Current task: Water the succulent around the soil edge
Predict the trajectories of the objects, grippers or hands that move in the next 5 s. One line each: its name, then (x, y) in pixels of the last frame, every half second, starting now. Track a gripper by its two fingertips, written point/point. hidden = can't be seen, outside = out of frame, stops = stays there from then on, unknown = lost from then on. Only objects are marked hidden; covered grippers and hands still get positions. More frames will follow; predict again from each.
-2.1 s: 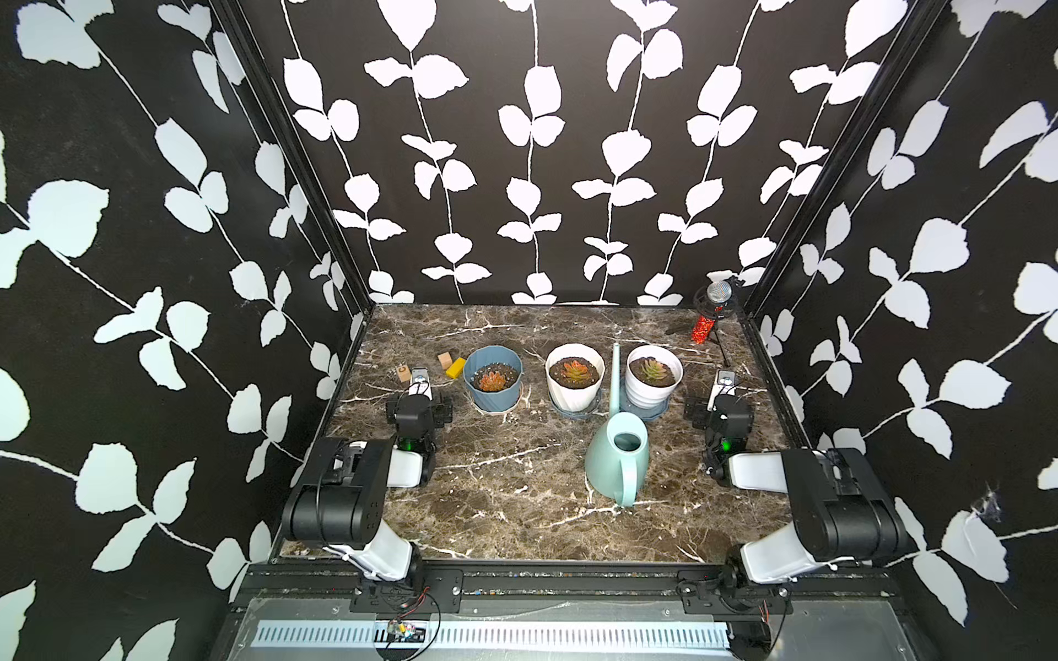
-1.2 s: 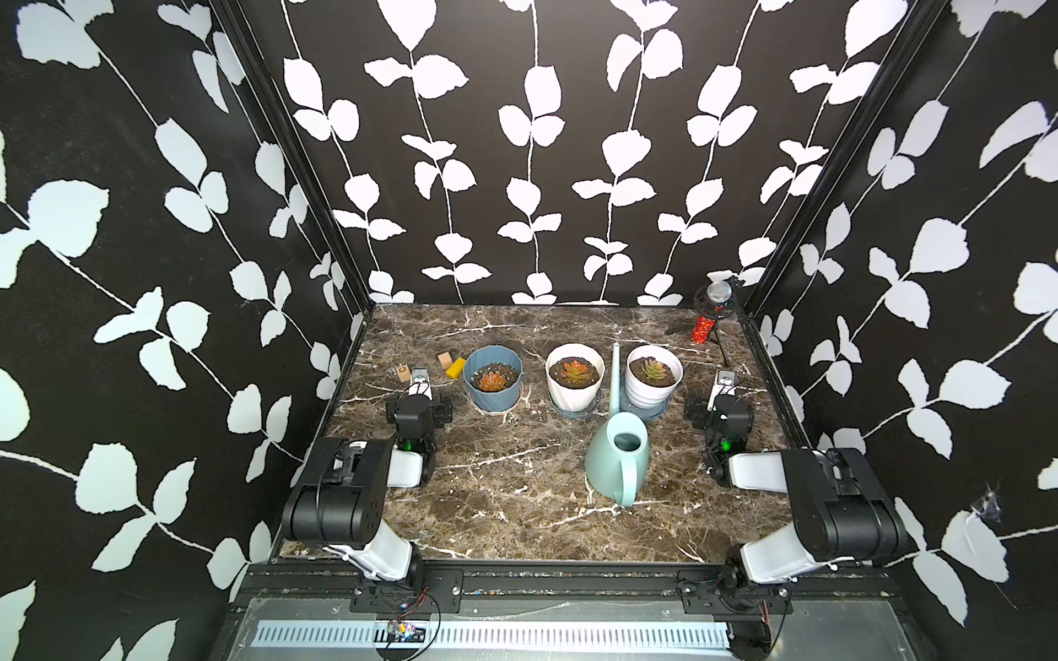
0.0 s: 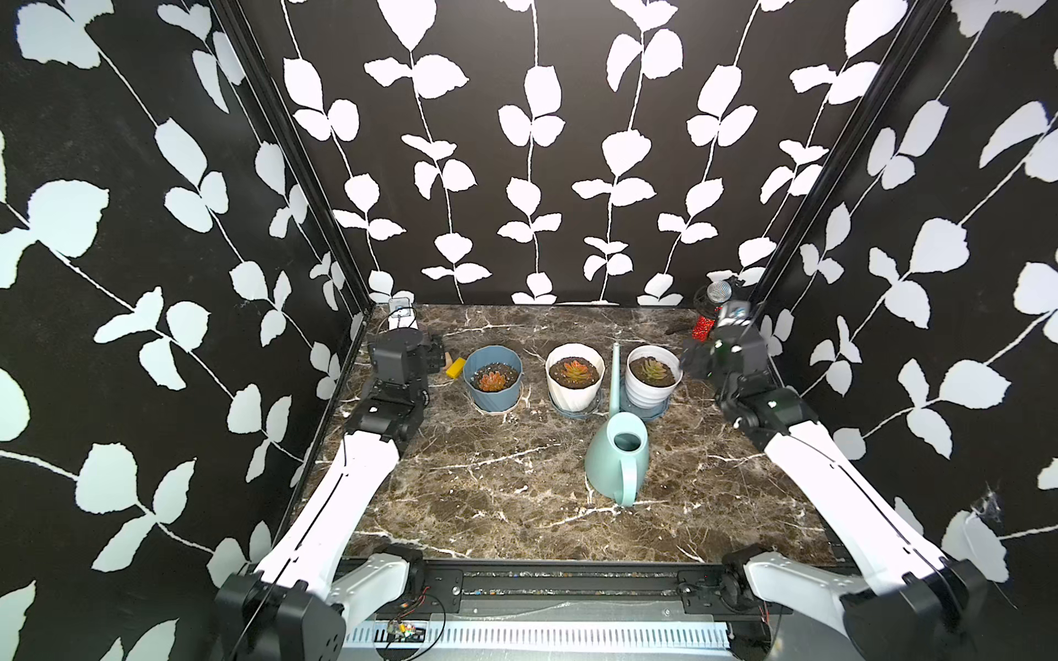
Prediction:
mint green watering can: (617, 449) (617, 449) (617, 449) (617, 449) (617, 449) (617, 448) (632, 452) (662, 426) (705, 366) (754, 367) (764, 379)
left gripper: (400, 355)/(431, 355) (397, 387)/(428, 390) (407, 402)/(436, 405) stops
right gripper: (694, 364)/(726, 364) (632, 438)/(664, 434) (613, 473)/(646, 471) (610, 479)/(642, 481) (620, 479)/(641, 482) (625, 479)/(635, 481) (646, 483)/(656, 483) (682, 460)/(692, 459) (722, 406)/(731, 402) (758, 400)/(763, 392) (771, 407)/(776, 399)

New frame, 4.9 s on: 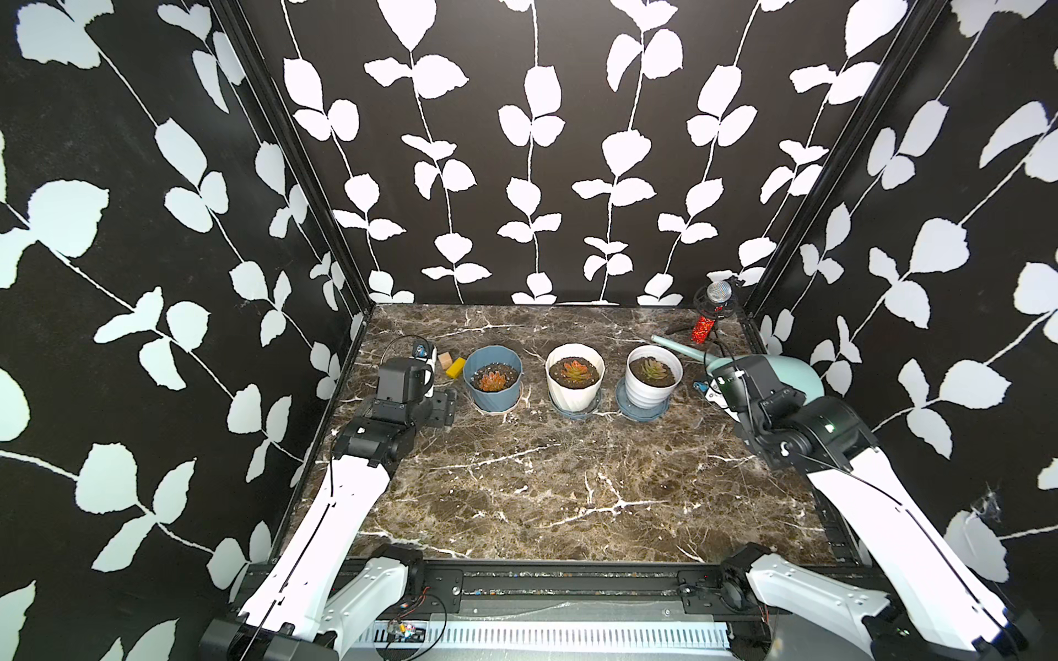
mint green watering can: (764, 380) (767, 377) (762, 375) (757, 374) (752, 376) (742, 378) (738, 374) (739, 366) (739, 364) (743, 366) (751, 372)
right gripper: (770, 408)/(775, 400) (772, 402)/(777, 393) (766, 399)/(771, 391) (760, 397)/(765, 389) (755, 399)/(760, 390) (746, 400)/(751, 392) (740, 396)/(745, 388) (741, 390)/(746, 381) (741, 387)/(746, 379) (745, 390)/(750, 382) (754, 397)/(759, 388)

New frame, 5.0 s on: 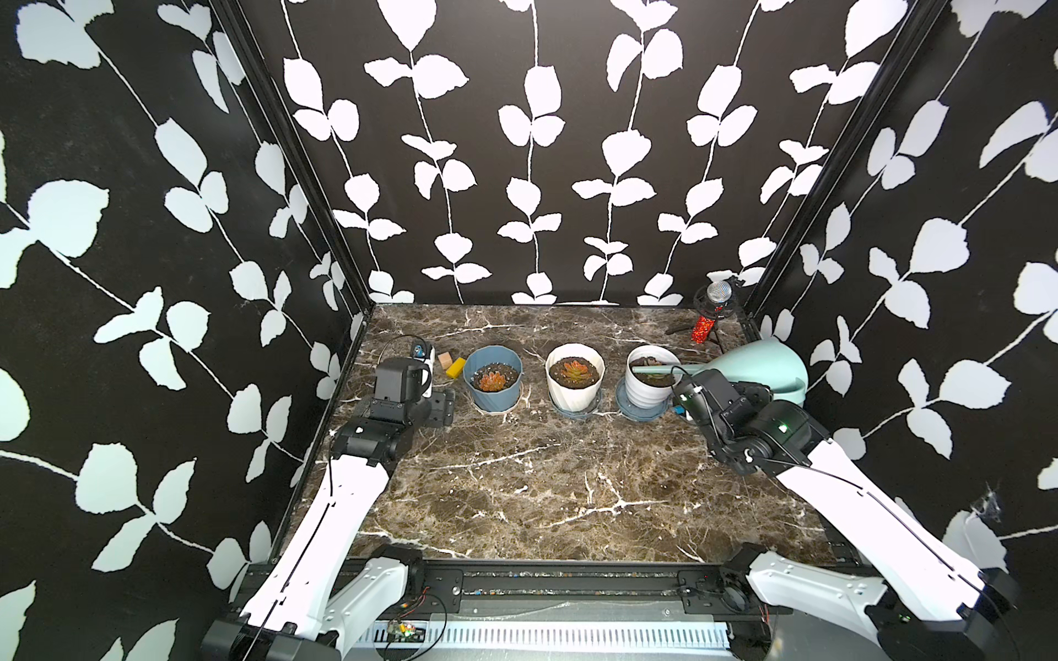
mint green watering can: (751, 372) (759, 377) (762, 385) (766, 385) (770, 385) (774, 385) (781, 388) (789, 391) (792, 390) (789, 382) (795, 376)
right gripper: (754, 397)/(759, 388) (764, 403)/(769, 395) (765, 410)/(770, 402) (771, 410)/(776, 402) (777, 411)/(782, 403) (782, 411)/(787, 403) (787, 412)/(792, 404) (792, 413)/(797, 404) (793, 409)/(798, 401) (789, 400)/(793, 392) (797, 392)/(802, 383)

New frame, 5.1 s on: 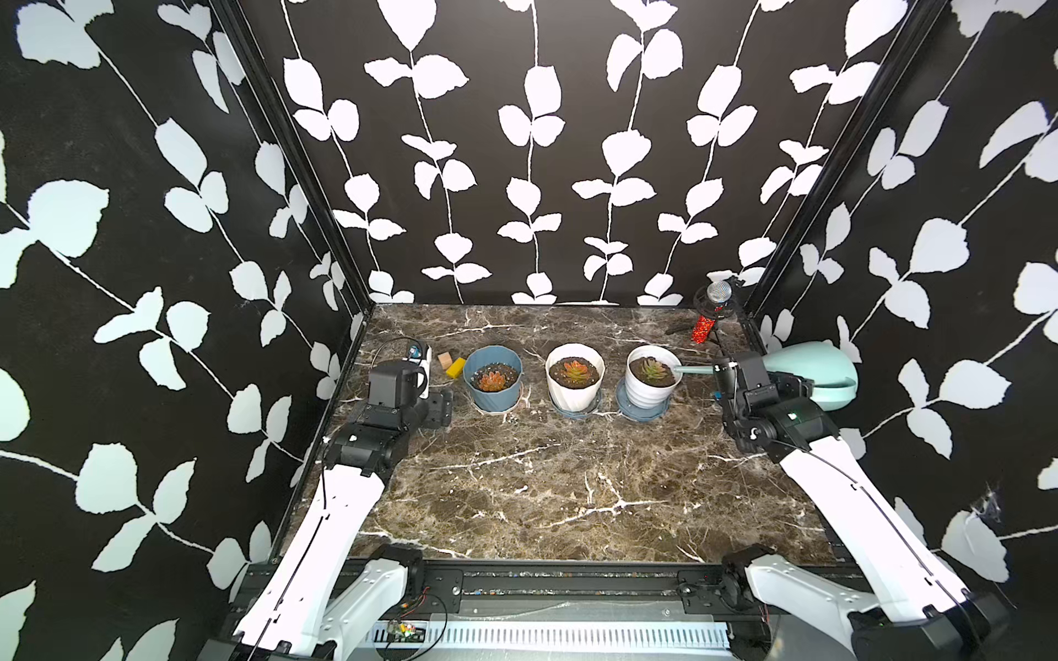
mint green watering can: (797, 375) (793, 372) (792, 362) (784, 359) (762, 346) (731, 327) (712, 330) (702, 329) (691, 330) (684, 326) (675, 325)
right gripper: (798, 390)/(803, 382) (793, 385)/(798, 377) (790, 373)/(795, 365) (781, 367)/(786, 359) (763, 360)/(768, 351) (741, 350)/(746, 342) (717, 349)/(722, 341) (705, 347)/(710, 339) (694, 347)/(699, 339) (687, 342)/(692, 333) (679, 340)/(684, 331)

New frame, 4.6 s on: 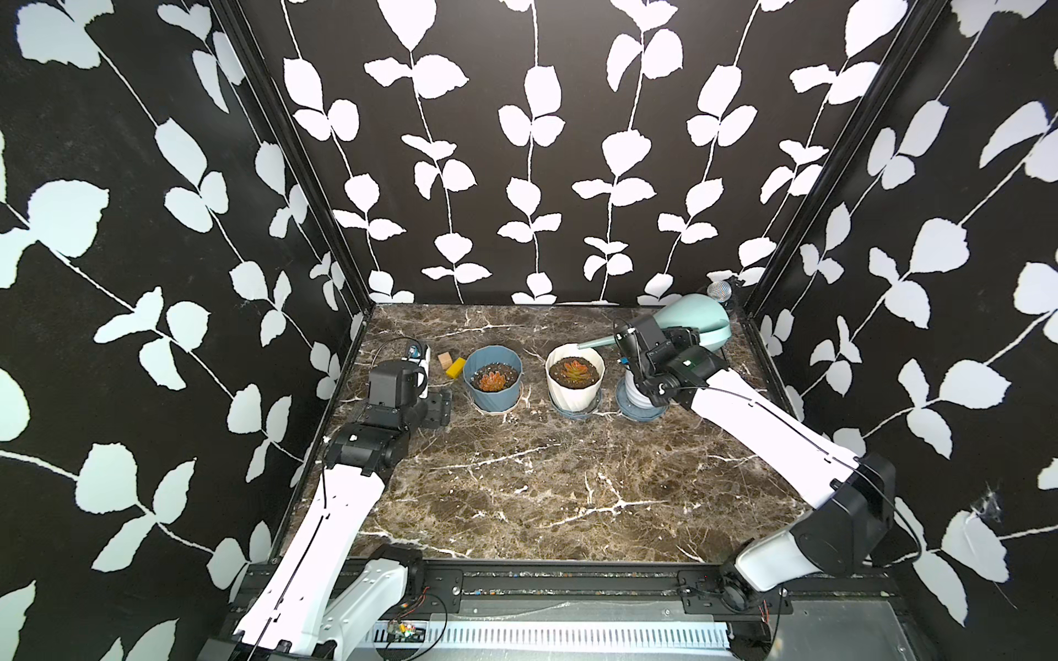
mint green watering can: (683, 326) (673, 325) (663, 325) (653, 327) (650, 330) (651, 335) (662, 342) (676, 346) (682, 346) (688, 345) (692, 339)
right gripper: (686, 340)/(691, 332) (677, 339)/(682, 331) (666, 340)/(671, 332) (656, 343)/(661, 335) (654, 347)/(659, 339) (657, 353)/(662, 345) (668, 361)/(673, 353) (682, 368)/(687, 359) (688, 369)/(693, 361) (696, 365)/(701, 357) (700, 359)/(705, 351)

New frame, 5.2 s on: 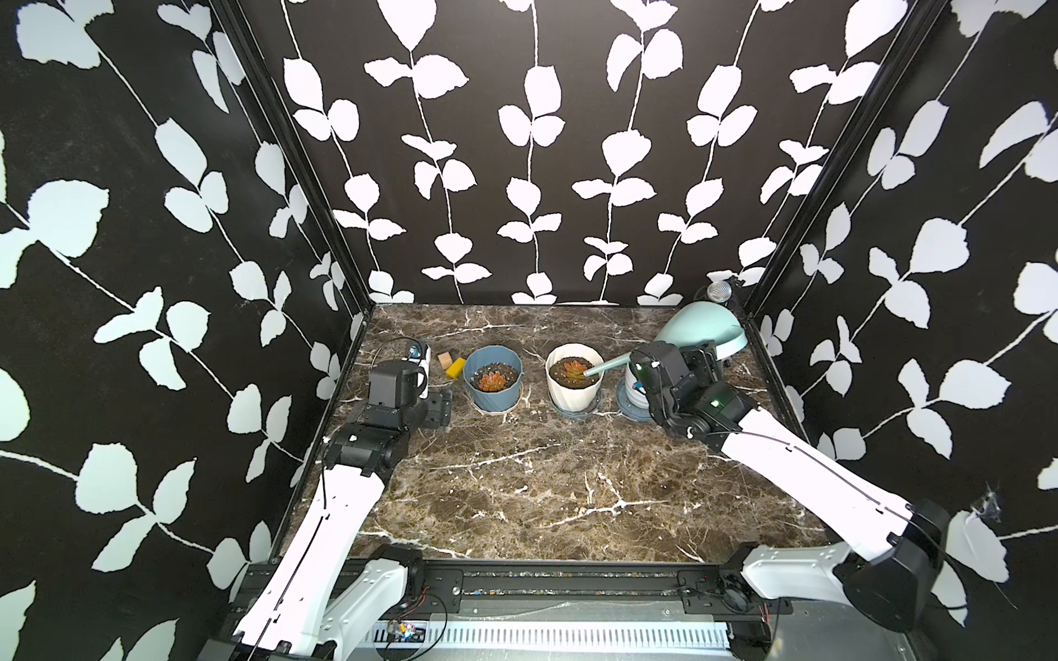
mint green watering can: (693, 335) (695, 339) (705, 339) (710, 334) (705, 331) (697, 328) (694, 309) (699, 293) (679, 373) (645, 423) (628, 433)
right gripper: (701, 355)/(706, 347) (703, 357)/(708, 349) (714, 355)/(719, 347) (720, 351)/(725, 343) (714, 346)/(719, 338) (707, 343)/(712, 334) (709, 327)/(714, 319) (721, 340)/(729, 334) (704, 426)/(713, 419) (664, 478)/(673, 474) (630, 489)/(640, 488)

